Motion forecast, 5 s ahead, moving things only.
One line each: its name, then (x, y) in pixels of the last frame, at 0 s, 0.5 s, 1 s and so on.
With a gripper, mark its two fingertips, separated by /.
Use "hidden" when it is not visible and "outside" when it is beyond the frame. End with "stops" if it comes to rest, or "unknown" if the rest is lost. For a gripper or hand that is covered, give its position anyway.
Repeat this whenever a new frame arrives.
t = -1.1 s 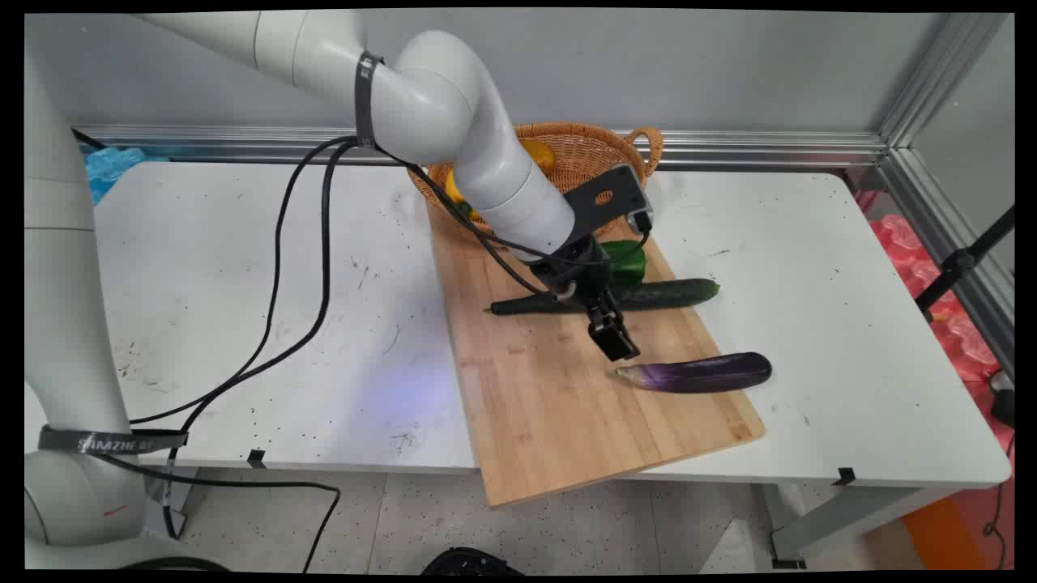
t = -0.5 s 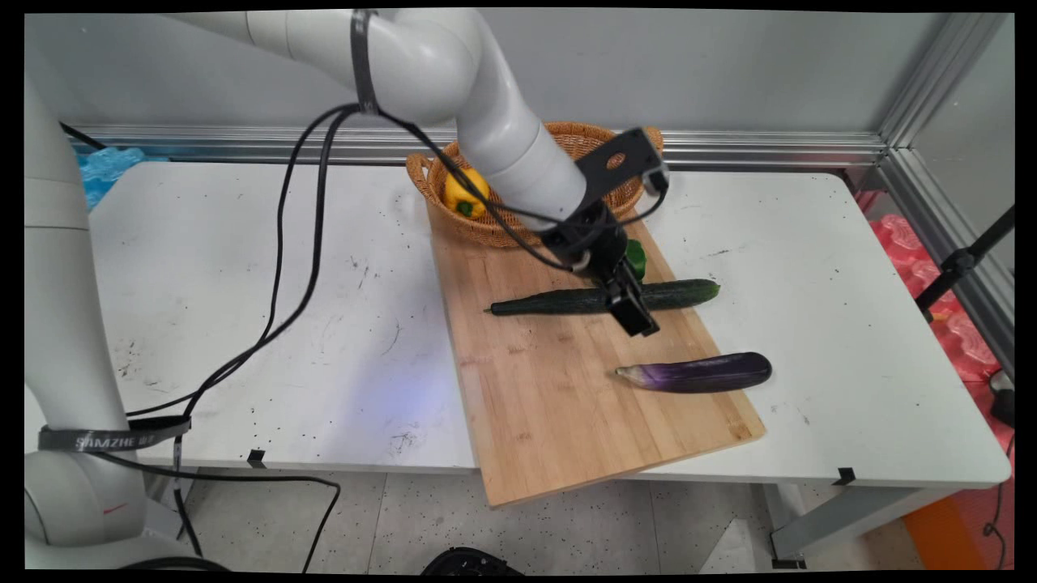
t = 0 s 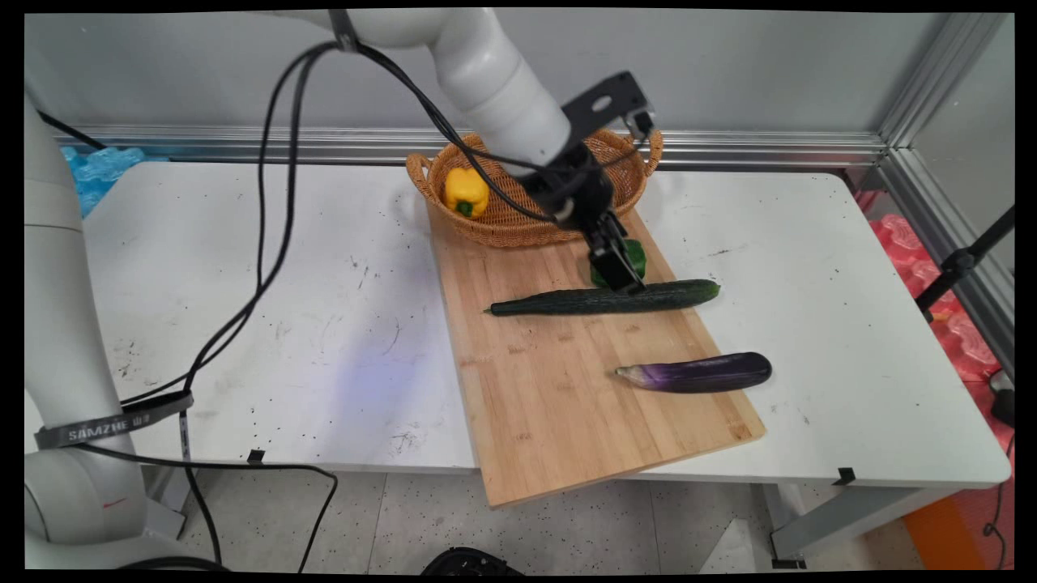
robot gripper: (632, 288)/(616, 256) (566, 258)/(555, 228) (532, 222)/(522, 196) (545, 190)/(535, 168) (553, 180)/(543, 160) (551, 176)/(542, 156) (547, 174)/(538, 154) (546, 175)/(536, 155) stops

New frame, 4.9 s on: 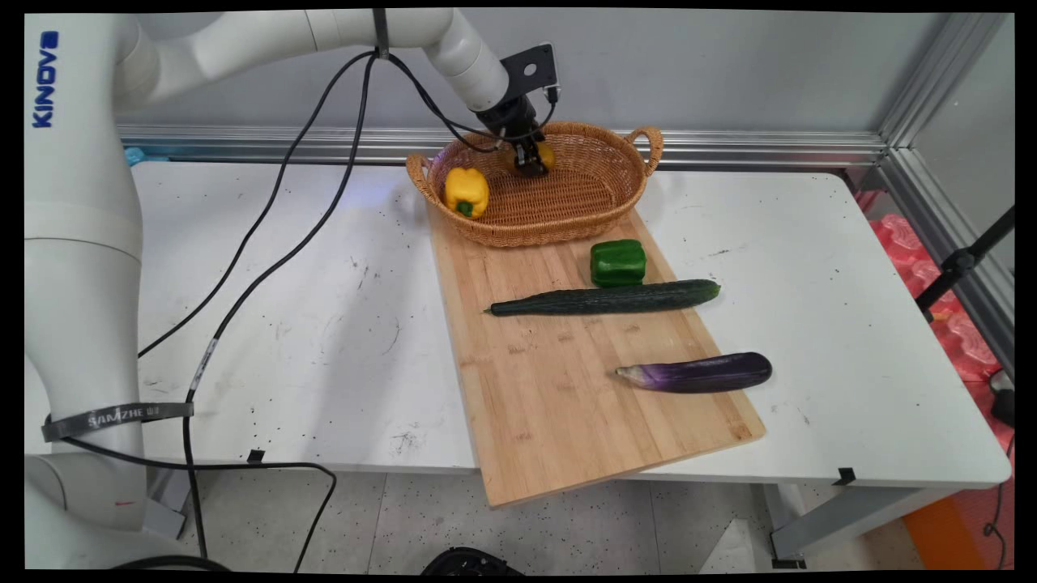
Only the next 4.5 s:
orange-yellow mango: (527, 157) (544, 158) (562, 158) (580, 160) (609, 185) (610, 221) (606, 260) (607, 285) (612, 296) (614, 303)
robot gripper: (535, 175)/(528, 155) (555, 173)/(547, 154) (574, 170)/(566, 152) (595, 170)/(585, 152) (625, 193)/(614, 172) (630, 229)/(618, 206) (627, 268)/(616, 245) (628, 294)/(617, 270) (631, 305)/(620, 281) (634, 313)/(622, 288)

